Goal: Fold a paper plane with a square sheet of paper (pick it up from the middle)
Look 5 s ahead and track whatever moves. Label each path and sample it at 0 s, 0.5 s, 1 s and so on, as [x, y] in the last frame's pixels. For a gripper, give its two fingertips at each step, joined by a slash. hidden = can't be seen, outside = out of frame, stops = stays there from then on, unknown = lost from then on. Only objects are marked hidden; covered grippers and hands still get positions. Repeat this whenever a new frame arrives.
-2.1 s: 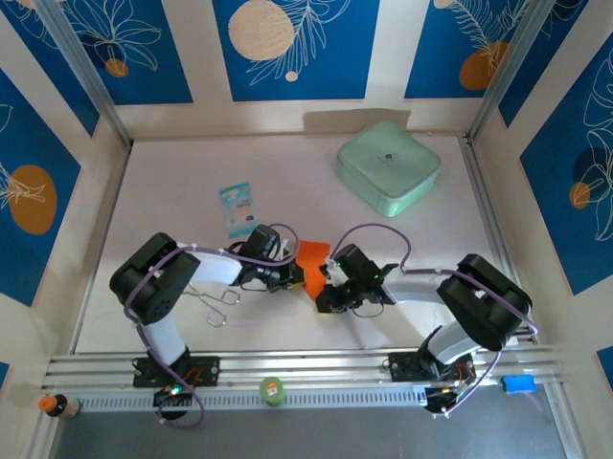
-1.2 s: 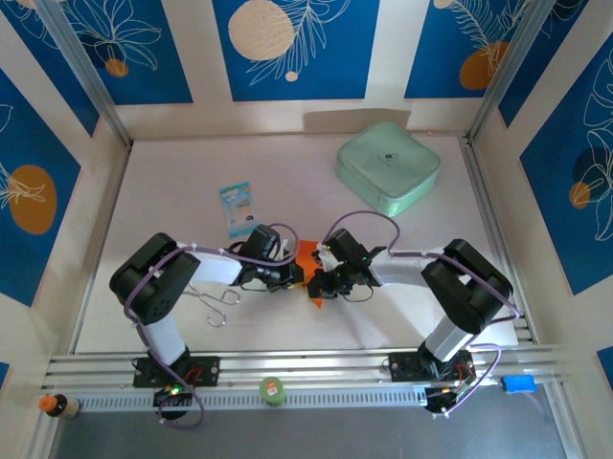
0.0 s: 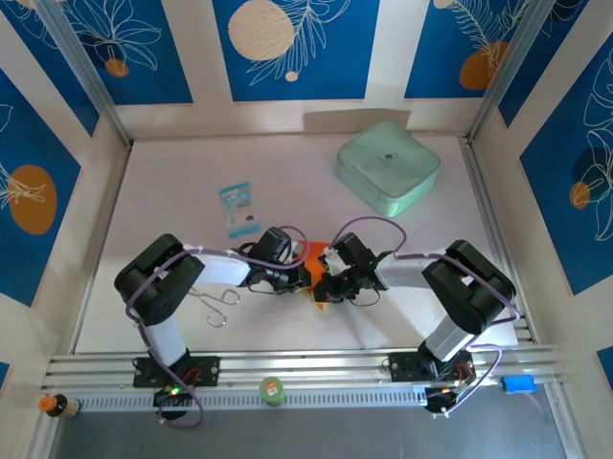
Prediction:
orange folded paper: [309, 268] [309, 268] [310, 268] [310, 268] [310, 268] [310, 268] [310, 268] [307, 268] [302, 269] [299, 269] [297, 269]
robot's left gripper: [310, 285]/[311, 285] [305, 277]/[305, 276] [296, 264]/[296, 264] [293, 255]/[293, 255] [306, 273]/[306, 273] [305, 273]/[306, 273] [305, 273]/[306, 273] [305, 273]/[306, 273] [296, 275]/[296, 274] stops
robot's right gripper: [315, 300]/[315, 300] [313, 300]/[314, 300] [313, 300]/[313, 300] [313, 300]/[314, 300] [313, 300]/[314, 300] [304, 288]/[304, 288] [313, 297]/[313, 297] [324, 310]/[324, 310] [333, 292]/[334, 292] [303, 288]/[304, 288] [319, 301]/[320, 301]

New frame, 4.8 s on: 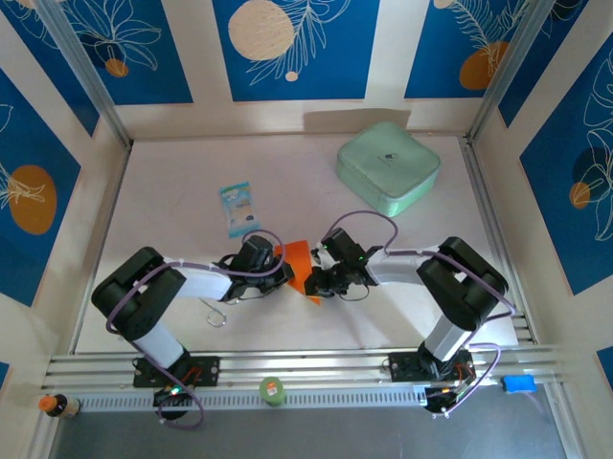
robot's left gripper: [293, 276]/[293, 275] [293, 276]/[293, 275] [293, 276]/[297, 274] [275, 260]/[289, 257] [265, 261]/[283, 259] [275, 270]/[287, 263] [274, 272]/[286, 265] [274, 270]/[288, 261] [279, 269]/[291, 260] [288, 260]/[293, 256] [286, 256]/[287, 256]
robot's right gripper: [307, 292]/[308, 293] [327, 302]/[329, 302] [327, 286]/[337, 287] [317, 281]/[328, 281] [316, 277]/[327, 277] [312, 277]/[318, 277] [313, 277]/[315, 277] [315, 272]/[316, 272] [317, 271]/[318, 271] [318, 271]/[319, 271] [323, 266]/[333, 266]

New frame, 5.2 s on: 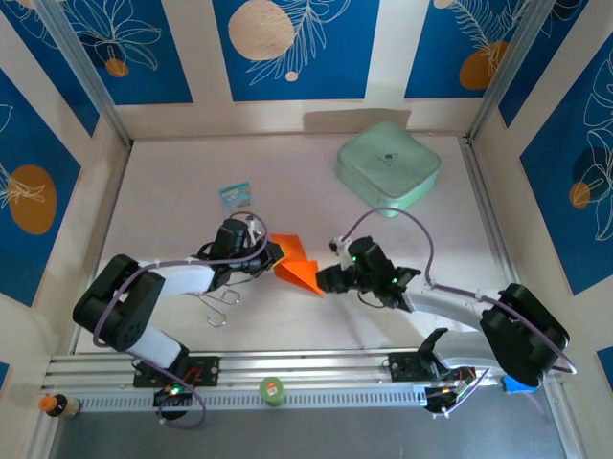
robot's left gripper: [284, 255]/[285, 254] [285, 257]/[285, 257] [284, 258]/[285, 258] [284, 260]/[284, 259] [283, 260]/[285, 258] [282, 261]/[285, 257] [274, 260]/[282, 253] [269, 260]/[278, 252] [269, 259]/[277, 253] [275, 259]/[280, 255] [265, 266]/[282, 253]
robot's right gripper: [318, 275]/[330, 270] [304, 289]/[313, 276] [302, 285]/[308, 276] [304, 283]/[308, 277] stops

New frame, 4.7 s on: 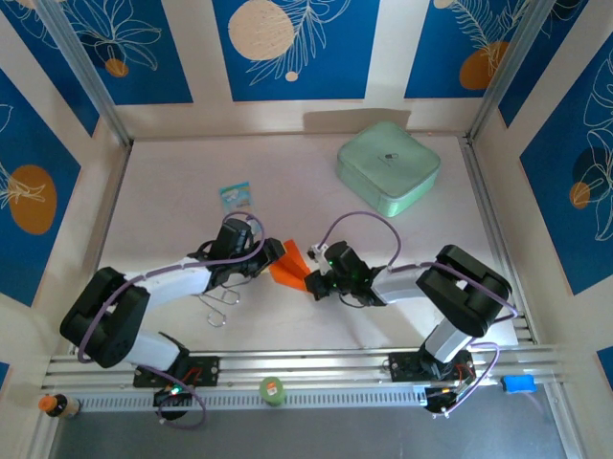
robot's left gripper: [271, 262]/[284, 253] [267, 265]/[283, 253] [274, 264]/[278, 260] [275, 263]/[276, 262] [275, 263]/[276, 262] [275, 263]/[276, 262] [275, 263]/[276, 262] [263, 263]/[275, 253] [256, 260]/[268, 251] [269, 257]/[270, 256] [280, 254]/[281, 254]

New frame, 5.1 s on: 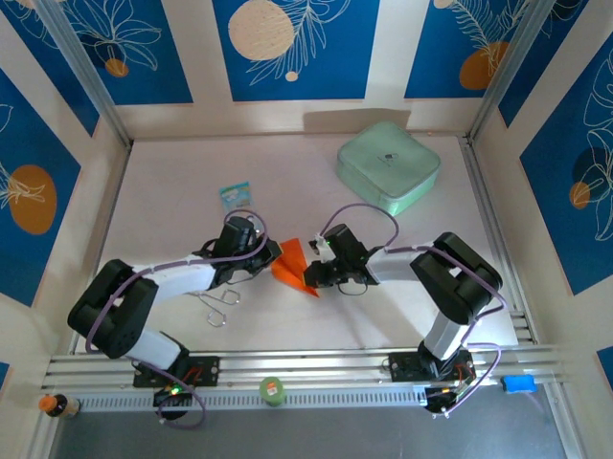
robot's left gripper: [281, 253]/[281, 252] [281, 256]/[285, 253] [270, 262]/[287, 249] [276, 262]/[278, 260] [276, 262]/[277, 261] [276, 262]/[276, 262] [265, 264]/[277, 253] [261, 259]/[269, 251] [264, 262]/[268, 258] [271, 258]/[272, 257] [284, 255]/[284, 255]

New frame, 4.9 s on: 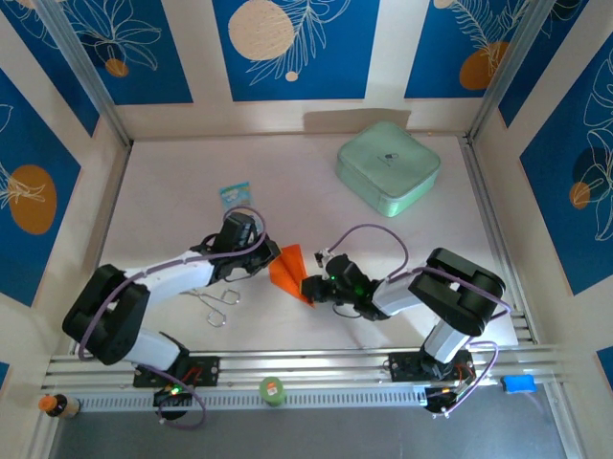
robot's left gripper: [279, 254]/[279, 253] [291, 262]/[291, 261] [293, 265]/[294, 265] [296, 266]/[297, 265] [297, 266]/[297, 266] [298, 265]/[299, 265] stops
robot's right gripper: [302, 285]/[303, 285] [303, 284]/[303, 284] [303, 283]/[303, 283] [304, 284]/[304, 284] [305, 283]/[305, 283] [305, 283]/[305, 283] [305, 284]/[305, 284] [307, 286]/[309, 287] [310, 292]/[311, 293] stops

